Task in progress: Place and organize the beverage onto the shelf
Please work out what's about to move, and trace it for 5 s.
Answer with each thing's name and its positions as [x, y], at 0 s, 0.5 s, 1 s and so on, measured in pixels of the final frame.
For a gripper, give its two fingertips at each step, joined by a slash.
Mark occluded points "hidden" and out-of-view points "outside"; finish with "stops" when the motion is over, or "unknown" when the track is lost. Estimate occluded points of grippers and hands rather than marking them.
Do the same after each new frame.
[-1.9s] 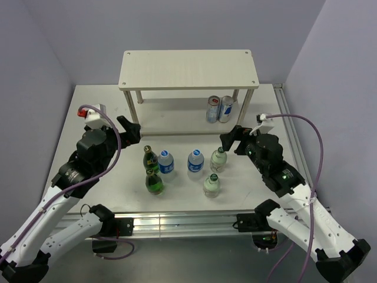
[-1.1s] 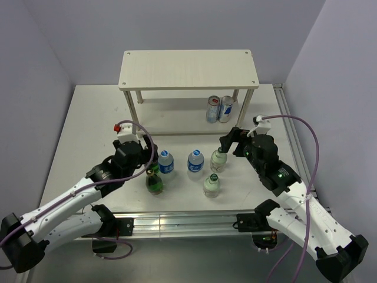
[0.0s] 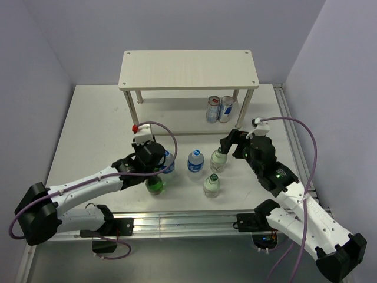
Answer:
green glass bottle: [151, 161] hidden hidden [143, 87] [136, 72] [135, 65] [140, 61] [142, 58] stops
robot's left gripper: [146, 146]/[153, 145] [141, 142]/[148, 141] [141, 102]/[148, 101] [135, 57]/[144, 57] [128, 39]/[136, 39] [119, 32]/[127, 31] [127, 26]/[135, 24] [129, 30]/[149, 29] [132, 39]/[157, 39] [117, 47]/[146, 45] [138, 143]/[161, 144]

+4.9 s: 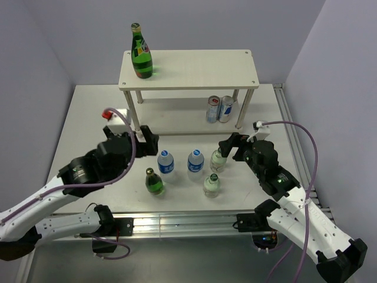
green glass bottle: [154, 182] [154, 182] hidden [154, 182] hidden hidden [159, 122] [174, 83] [172, 70] [167, 60] hidden
robot's left gripper: [134, 136]/[158, 136] [143, 170]/[165, 170] [141, 173]/[162, 170] [146, 169]/[153, 168] [148, 170]/[155, 169] [150, 146]/[158, 146] [148, 99]/[157, 99] [171, 59]/[180, 60] [164, 43]/[173, 44] [162, 36]/[171, 36] [154, 32]/[174, 31]

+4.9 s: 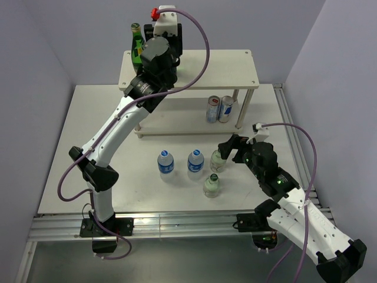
blue-label water bottle: [166, 166] [166, 166] [166, 166] [166, 166] [165, 165] [162, 163] hidden hidden hidden hidden [154, 107]
robot's left gripper: [157, 33]/[172, 33] [151, 36]/[176, 34] [155, 72]/[185, 75] [155, 162]/[179, 165] [152, 177]/[174, 177] [151, 165]/[171, 164] [154, 151]/[167, 151] [150, 124]/[163, 123] [148, 111]/[160, 109] [147, 109]/[163, 106] [146, 115]/[166, 112]

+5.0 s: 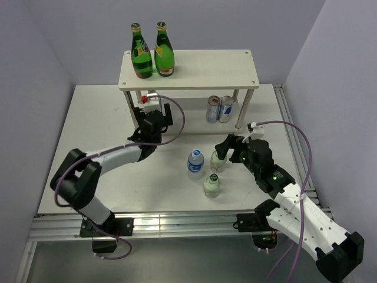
blue-label water bottle: [196, 165] [196, 165] [196, 165] [194, 160] [191, 152] [186, 143] [180, 131] [177, 109] [174, 106] stops
robot's left gripper: [146, 114]/[165, 111] [159, 149]/[177, 153] [181, 172]/[197, 182] [193, 163]/[204, 168] [193, 155]/[203, 158] [180, 143]/[191, 146] [175, 133]/[186, 135] [172, 111]/[183, 112] [169, 109]/[180, 109] [166, 109]/[183, 109] [168, 127]/[188, 128]

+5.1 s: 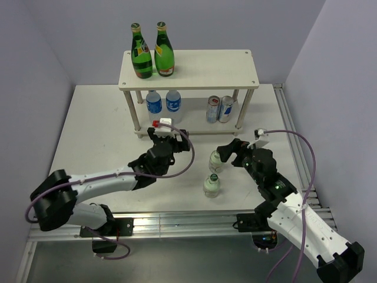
clear glass bottle: [217, 160] [217, 160] [219, 159] [220, 158] [221, 139] [227, 113] [232, 85] [242, 68] [237, 65] [232, 60] [232, 58]
robot's left gripper: [167, 131]/[187, 132] [147, 143]/[169, 143] [132, 149]/[153, 148] [127, 154]/[148, 150] [122, 157]/[143, 152] [119, 158]/[141, 153] stops
robot's right gripper: [218, 147]/[235, 150] [214, 149]/[232, 150] [218, 146]/[228, 147] [221, 143]/[228, 144] [223, 125]/[230, 126] [228, 92]/[237, 93] [235, 53]/[246, 54] [245, 39]/[254, 40] [242, 37]/[251, 38] [235, 32]/[244, 33] [225, 33]/[245, 36]

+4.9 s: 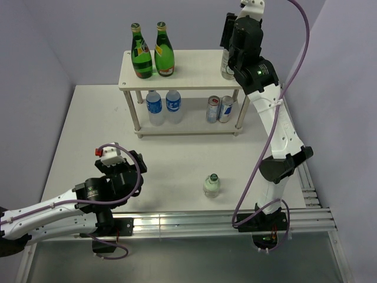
clear glass bottle: [212, 186] [212, 186] [212, 186] [212, 186] [212, 186] [212, 186] [211, 179] [204, 124] [202, 69] [213, 60] [211, 61]
robot's right gripper: [230, 30]/[245, 33] [223, 39]/[249, 43] [230, 49]/[257, 53] [211, 144]/[233, 141] [204, 170]/[224, 168] [209, 171]/[219, 171] [209, 169]/[216, 168] [202, 108]/[210, 108] [200, 37]/[210, 37] [214, 30]/[223, 30] [209, 33]/[218, 33]

